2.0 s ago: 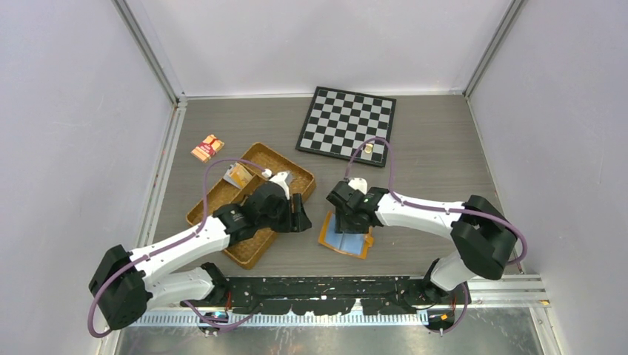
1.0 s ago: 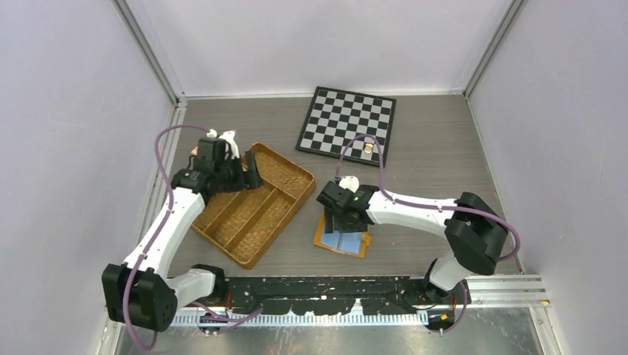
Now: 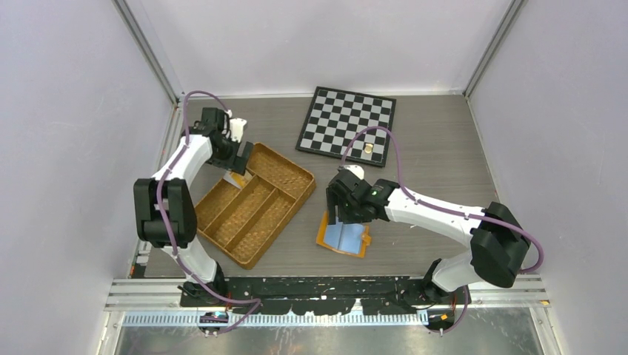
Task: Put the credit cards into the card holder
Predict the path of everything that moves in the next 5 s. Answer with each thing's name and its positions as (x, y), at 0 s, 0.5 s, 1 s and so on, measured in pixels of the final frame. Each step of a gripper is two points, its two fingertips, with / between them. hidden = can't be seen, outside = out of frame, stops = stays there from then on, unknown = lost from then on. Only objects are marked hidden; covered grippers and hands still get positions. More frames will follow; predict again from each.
orange credit card: (238, 176) (237, 176) (233, 175) (232, 175) (231, 175) (230, 174) (230, 172) (229, 168) (260, 176) (299, 201) (315, 223)
robot's left gripper: (221, 166)/(244, 173) (222, 166)/(244, 173) (213, 166)/(236, 171) (213, 166)/(232, 169) (216, 167)/(230, 169) (218, 167)/(227, 168) (222, 167)/(224, 167) (223, 161)/(224, 161) (228, 154)/(229, 154) (299, 192)/(299, 193) (316, 215)/(316, 216)
robot's right gripper: (330, 221)/(352, 219) (331, 219)/(353, 218) (330, 220)/(352, 219) (330, 220)/(352, 219) (330, 220)/(352, 219) (330, 220)/(351, 219) (330, 220)/(351, 220) (330, 220)/(351, 220) (333, 202)/(355, 202) (326, 201)/(342, 192) (321, 218)/(325, 214)

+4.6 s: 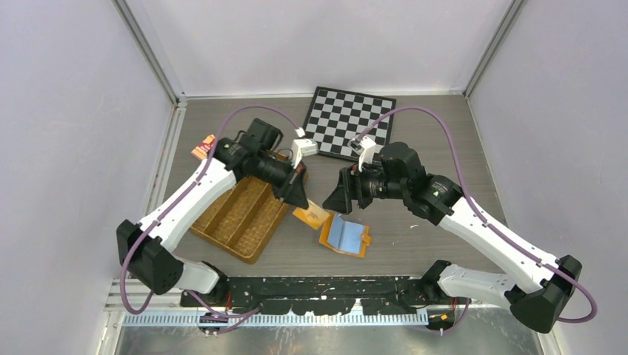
orange credit card: (311, 215) (316, 225) (323, 230) (341, 230) (356, 230) (352, 234) (350, 235) (348, 235) stops
robot's left gripper: (308, 205)/(308, 205) (316, 216)/(316, 216) (315, 207)/(322, 218) (318, 217)/(339, 224) (320, 223)/(335, 227) (325, 228)/(327, 228) (326, 229)/(327, 230) (326, 230)/(327, 230) (325, 231)/(328, 232) (318, 234)/(327, 236) (320, 241)/(322, 241)
robot's right gripper: (324, 205)/(338, 195) (320, 218)/(323, 216) (325, 218)/(325, 218) (368, 214)/(368, 214) (359, 225)/(359, 225) (353, 232)/(353, 232) stops

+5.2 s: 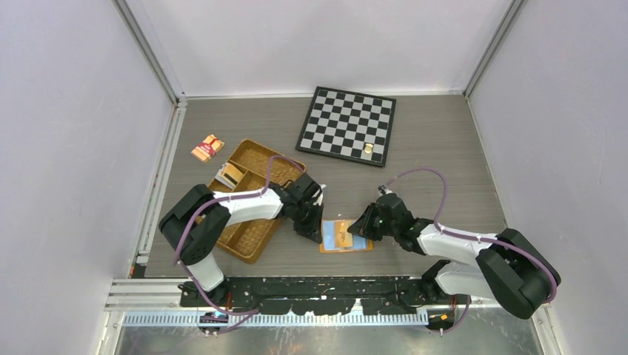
robot's left gripper: (320, 241)/(322, 241) (322, 240)/(323, 240) (322, 240)/(322, 240) (322, 240)/(322, 240) (322, 238)/(322, 238) (320, 234)/(321, 234) (312, 218)/(329, 223) (229, 160)/(257, 163) (206, 167)/(232, 167) (210, 172)/(234, 172) (205, 175)/(229, 174)
robot's right gripper: (349, 230)/(350, 230) (347, 228)/(353, 231) (338, 228)/(347, 230) (332, 231)/(342, 231) (331, 233)/(345, 233) (345, 234)/(363, 236) (351, 218)/(374, 220) (364, 203)/(388, 205) stops

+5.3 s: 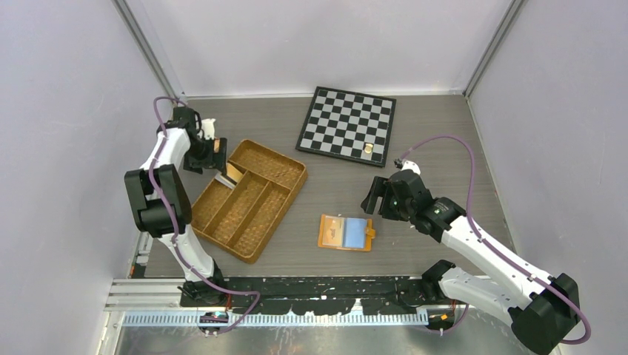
robot's left gripper: (203, 172)/(226, 172) (210, 172)/(222, 172) (213, 171)/(220, 170) (220, 170)/(220, 170) (223, 166)/(223, 166) (232, 168)/(233, 168) (212, 167)/(236, 169) (206, 172)/(230, 175) (203, 170)/(225, 172) (211, 169)/(220, 170) (217, 170)/(218, 170)

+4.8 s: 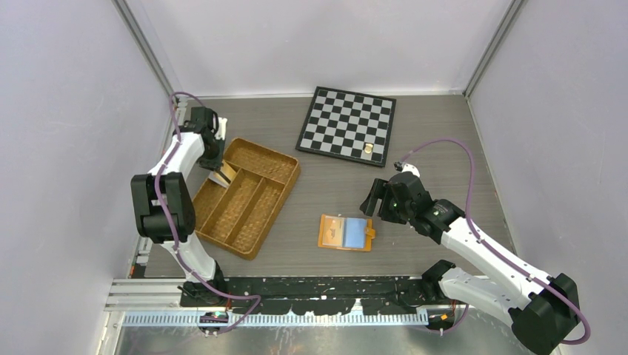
orange credit card with black stripe: (226, 172) (226, 172) (226, 171) (230, 169) (236, 167) (241, 165) (243, 158) (243, 147) (268, 155) (303, 192) (329, 219)
stack of cards: (222, 176) (222, 176) (222, 176) (226, 174) (232, 172) (236, 171) (237, 171) (237, 171) (237, 171) hidden hidden
robot's left gripper: (214, 169)/(218, 170) (218, 169)/(218, 169) (221, 166)/(222, 166) (227, 168)/(227, 169) (231, 169)/(233, 169) (238, 169)/(242, 169) (243, 169)/(245, 169) (234, 156)/(235, 156) (281, 161)/(281, 162) (317, 210)/(317, 210) (320, 212)/(320, 212)
robot's right gripper: (362, 207)/(383, 212) (362, 207)/(383, 212) (362, 207)/(383, 212) (362, 208)/(383, 213) (362, 209)/(383, 214) (362, 209)/(382, 214) (362, 209)/(382, 214) (364, 204)/(384, 209) (344, 196)/(362, 193) (331, 207)/(340, 203) (330, 212)/(330, 212)

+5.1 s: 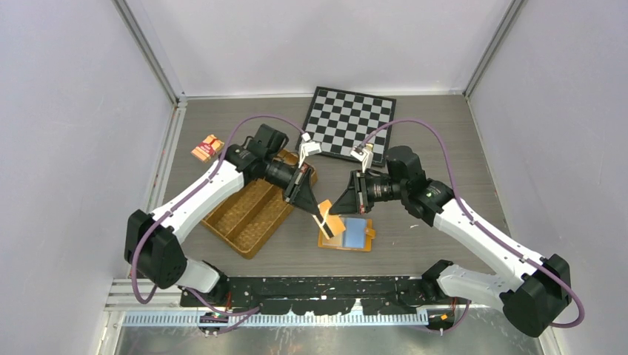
orange credit card with black stripe: (329, 219) (330, 207) (331, 195) (333, 197) (331, 212) (334, 228) (335, 230) (335, 230) (333, 230) stops
robot's left gripper: (320, 212)/(320, 212) (322, 193)/(328, 198) (331, 196)/(331, 197) (331, 197)/(331, 197) (329, 213)/(329, 213) (333, 228)/(334, 228) (335, 233)/(335, 232) (336, 232)/(336, 232) (332, 232)/(333, 232) stops
robot's right gripper: (330, 212)/(330, 212) (334, 196)/(334, 196) (336, 188)/(336, 188) (340, 190)/(341, 189) (357, 215)/(377, 221) (360, 233)/(377, 239) (364, 238)/(371, 240) (365, 238)/(370, 239) (367, 238)/(368, 239) (366, 238)/(368, 239) (369, 235)/(378, 238)

